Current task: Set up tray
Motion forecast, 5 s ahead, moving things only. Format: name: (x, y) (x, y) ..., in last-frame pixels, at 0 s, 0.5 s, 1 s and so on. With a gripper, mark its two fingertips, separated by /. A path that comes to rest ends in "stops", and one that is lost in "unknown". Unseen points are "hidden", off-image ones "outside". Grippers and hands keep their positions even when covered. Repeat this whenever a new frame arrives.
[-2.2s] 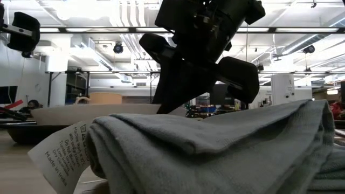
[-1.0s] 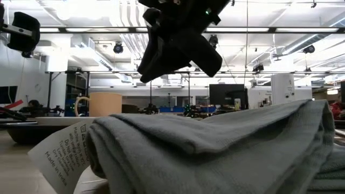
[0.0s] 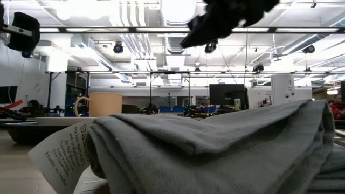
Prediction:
robot's left gripper: outside outside outside outside outside outside outside outside (68, 9)/(62, 4) (82, 38)/(81, 35) (97, 42)/(98, 40)
robot's right gripper: (186, 44)/(182, 46) (227, 2)/(223, 5) outside outside outside (278, 18)/(275, 20) (272, 48)/(270, 49) (270, 52)/(268, 52) stops

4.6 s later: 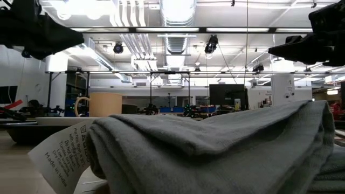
dark green bowl: (119, 114) (119, 114) (119, 114) (119, 114) (119, 114) (119, 114) (119, 114) (119, 114) (119, 114) (113, 114) (121, 104)
robot's left gripper: (83, 42)/(83, 39) (102, 42)/(103, 39) (116, 61)/(119, 61) (130, 78)/(133, 79) (134, 83)/(138, 84) (129, 90)/(134, 92) (124, 97)/(129, 99) (120, 103)/(126, 105) (119, 104)/(124, 107) (122, 105)/(122, 105) (127, 97)/(127, 97)

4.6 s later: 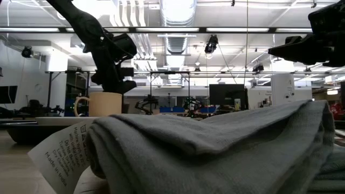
dark green bowl: (112, 114) (123, 101) (135, 89) (142, 84) (144, 83) (139, 87) (131, 91) (126, 93) (120, 95) (119, 98) (118, 100)
robot's left gripper: (122, 105)/(122, 105) (128, 95)/(128, 95) (141, 80)/(141, 80) (151, 67)/(151, 67) (148, 59)/(148, 59) (137, 67)/(137, 67) (122, 63)/(122, 63) (113, 69)/(113, 69) (114, 69)/(113, 69) (115, 70)/(115, 70) (110, 72)/(109, 71)

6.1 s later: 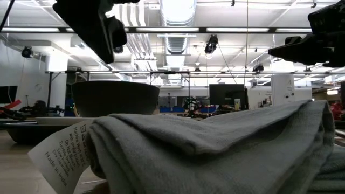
robot's left gripper: (108, 56)/(107, 54) outside outside outside outside outside outside outside outside outside outside

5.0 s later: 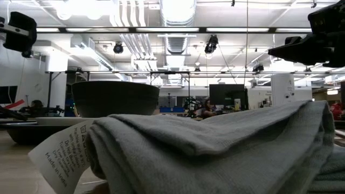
robot's right gripper: (270, 53)/(268, 53) (270, 53)/(268, 53) (270, 53)/(268, 53) (270, 31)/(268, 32) (270, 31)/(268, 33) (268, 35)/(266, 37) (265, 54)/(262, 54) (265, 59)/(258, 60) (282, 46)/(264, 45) (287, 30)/(263, 31) (283, 42)/(249, 37)

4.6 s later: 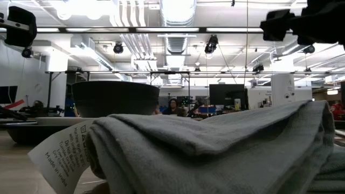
grey cloth napkin: (216, 154) (216, 154) (216, 154) (214, 153) (206, 151) (207, 139) (212, 119) (224, 100) (236, 110) (237, 114) (234, 116)
robot's right gripper: (285, 24)/(260, 26) (287, 34)/(249, 30) (284, 95)/(242, 71) (308, 130)/(254, 90) (293, 140)/(235, 91) (258, 105)/(247, 98) (197, 58)/(197, 58) (217, 37)/(217, 37) (225, 82)/(225, 82) (231, 102)/(231, 102) (231, 107)/(231, 107)

